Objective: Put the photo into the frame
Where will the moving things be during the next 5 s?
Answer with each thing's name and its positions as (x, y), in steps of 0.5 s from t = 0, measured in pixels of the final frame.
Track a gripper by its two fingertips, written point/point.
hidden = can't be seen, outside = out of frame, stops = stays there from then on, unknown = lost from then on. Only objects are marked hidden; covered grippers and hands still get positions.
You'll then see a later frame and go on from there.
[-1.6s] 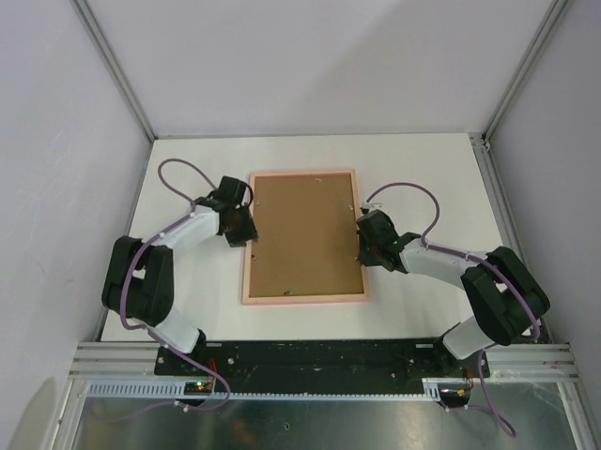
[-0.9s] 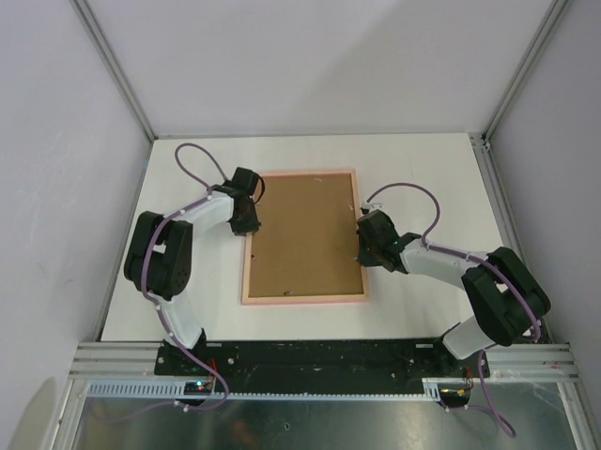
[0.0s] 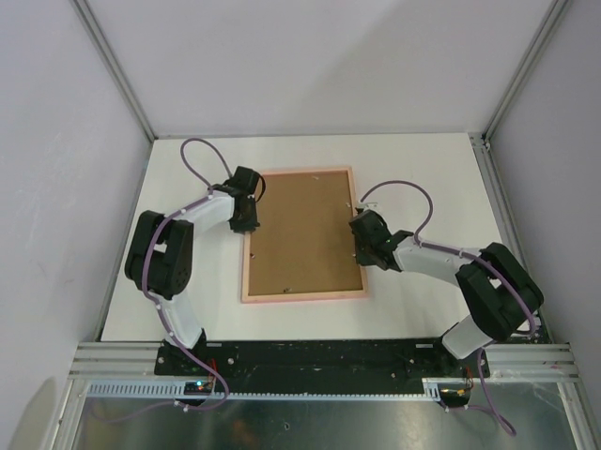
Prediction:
pink wooden picture frame: (303, 233) (311, 240) (316, 246) (318, 249) (318, 249) (318, 249) (319, 251) (318, 253) stops
robot's left gripper: (248, 232)/(250, 232) (254, 238)/(256, 238) (261, 244)/(263, 244) (262, 247)/(264, 247) (262, 247)/(264, 247) (262, 247)/(264, 247) (262, 247)/(264, 248) (257, 222)/(273, 221) (261, 218)/(277, 218) (258, 218)/(271, 218) (261, 217)/(266, 216)
robot's right gripper: (361, 258)/(361, 258) (356, 252)/(378, 251) (355, 217)/(373, 218) (365, 219)/(377, 219) (364, 219)/(376, 220) (367, 221)/(375, 222) (371, 222)/(375, 222) stops

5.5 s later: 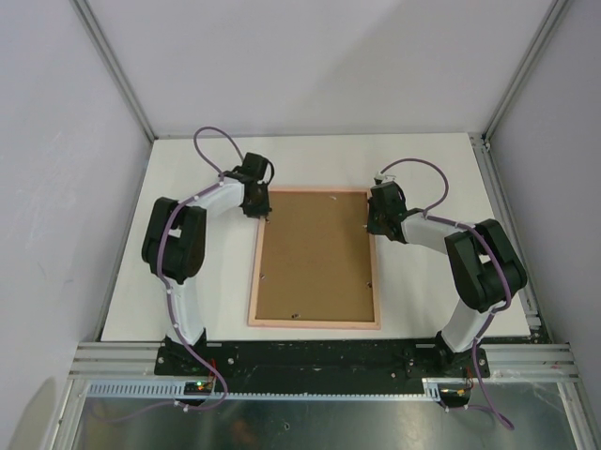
pink wooden picture frame: (316, 255) (316, 256) (317, 257) (317, 258) (308, 251) (298, 244) (294, 239) (300, 238) stops
robot's left gripper: (261, 217)/(264, 217) (261, 218)/(264, 218) (257, 225)/(270, 222) (261, 225)/(267, 223) (260, 225)/(266, 222) (266, 203)/(271, 202) (286, 180)/(291, 180) (237, 168)/(258, 158) (215, 267)/(230, 252) (221, 267)/(234, 253) (227, 268)/(235, 258)
robot's right gripper: (370, 227)/(373, 227) (371, 228)/(375, 228) (372, 229)/(376, 229) (372, 229)/(376, 229) (372, 229)/(376, 230) (368, 239)/(372, 240) (333, 275)/(346, 276) (346, 217)/(368, 218) (357, 202)/(379, 202) stops

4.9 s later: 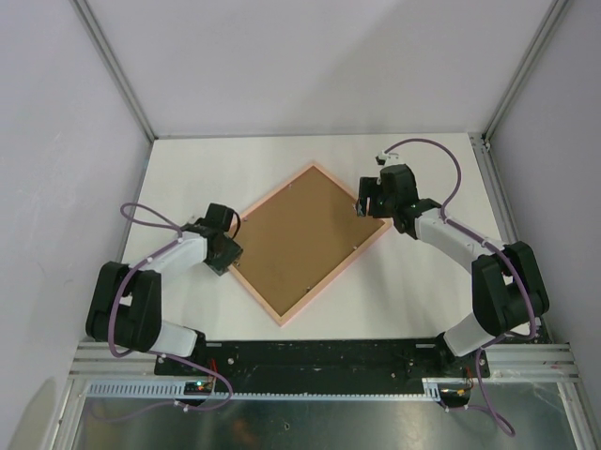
robot's left gripper: (226, 268)/(236, 257) (231, 256)/(231, 256) (233, 231)/(233, 231) (233, 229)/(233, 229) (233, 229)/(233, 229) (233, 229)/(233, 229) (233, 228)/(233, 228) (233, 228)/(233, 228) (232, 228)/(232, 228) (231, 227)/(232, 227) (224, 229)/(238, 222)
robot's right gripper: (358, 206)/(380, 205) (359, 206)/(380, 206) (375, 208)/(396, 210) (374, 241)/(396, 244) (369, 244)/(390, 246) (373, 244)/(385, 245) (380, 243)/(383, 244) (377, 241)/(387, 242) (377, 238)/(382, 238) (378, 239)/(382, 239) (374, 241)/(378, 242)

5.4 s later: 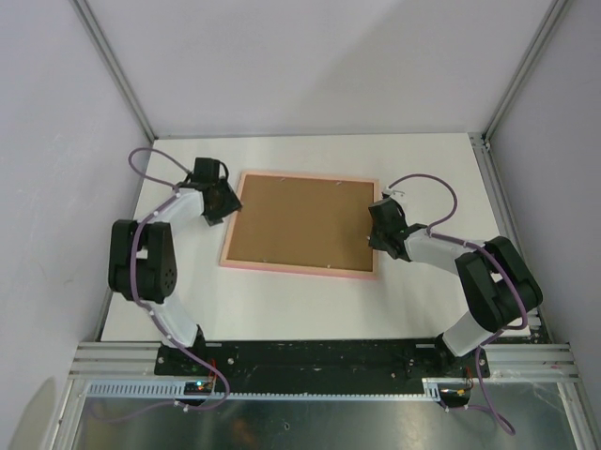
robot's left gripper: (223, 220)/(238, 210) (226, 210)/(242, 201) (231, 206)/(239, 202) stops
robot's right gripper: (374, 241)/(378, 242) (374, 243)/(377, 244) (373, 244)/(377, 244) (373, 244)/(377, 244) (371, 244)/(388, 245) (365, 239)/(377, 239) (369, 237)/(376, 237) (367, 241)/(376, 240) (368, 242)/(379, 243) (364, 236)/(380, 240) (361, 238)/(377, 241)

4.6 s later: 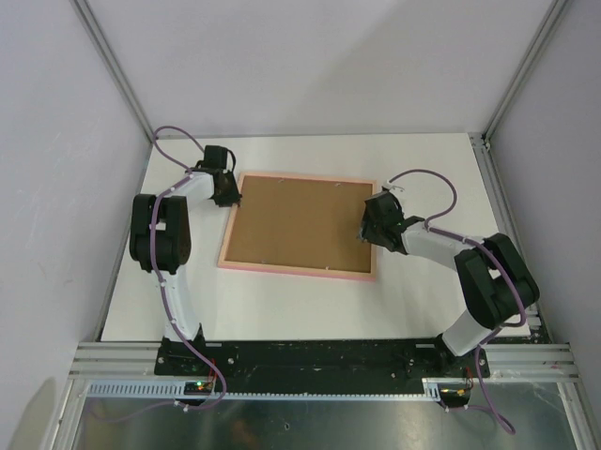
pink wooden picture frame: (301, 223) (301, 223) (301, 223) (300, 222) (297, 226) (293, 232) (293, 231) (292, 229) (293, 230) stops
robot's left gripper: (234, 204)/(238, 203) (234, 204)/(238, 203) (234, 204)/(238, 203) (232, 203)/(236, 202) (232, 203)/(236, 202) (229, 202)/(233, 202) (228, 202)/(232, 202) (227, 202)/(231, 202) (224, 203)/(232, 202) (222, 187)/(242, 183) (268, 228)/(289, 230)
robot's right gripper: (362, 234)/(379, 238) (362, 238)/(377, 242) (368, 239)/(376, 240) (366, 237)/(373, 237) (364, 250)/(368, 249) (350, 265)/(365, 264) (352, 256)/(365, 255) (356, 252)/(363, 251) (361, 251)/(367, 251) (363, 252)/(375, 252) (366, 235)/(376, 237)

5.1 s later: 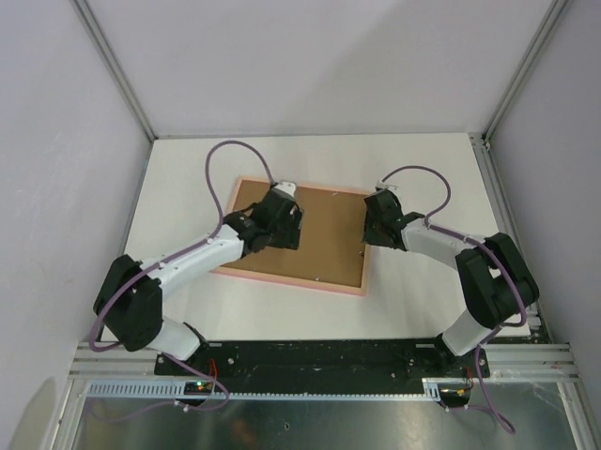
pink wooden picture frame: (296, 233) (296, 233) (296, 233) (296, 233) (296, 233) (295, 232) (300, 231) (304, 230) (304, 230) (304, 226) (307, 208)
robot's left gripper: (274, 235)/(295, 238) (300, 256)/(324, 271) (315, 269)/(334, 292) (328, 279)/(344, 306) (326, 281)/(342, 308) (322, 281)/(338, 308) (329, 276)/(344, 304) (341, 268)/(353, 296) (343, 262)/(349, 283) (345, 264)/(346, 267) (345, 242)/(347, 246)
robot's right gripper: (367, 238)/(377, 239) (368, 239)/(373, 240) (372, 236)/(372, 236) (372, 241)/(382, 243) (368, 238)/(380, 240) (364, 242)/(371, 242) (371, 243)/(371, 243) (378, 236)/(379, 236) (378, 235)/(379, 235) (378, 230)/(378, 230) (389, 189)/(410, 194)

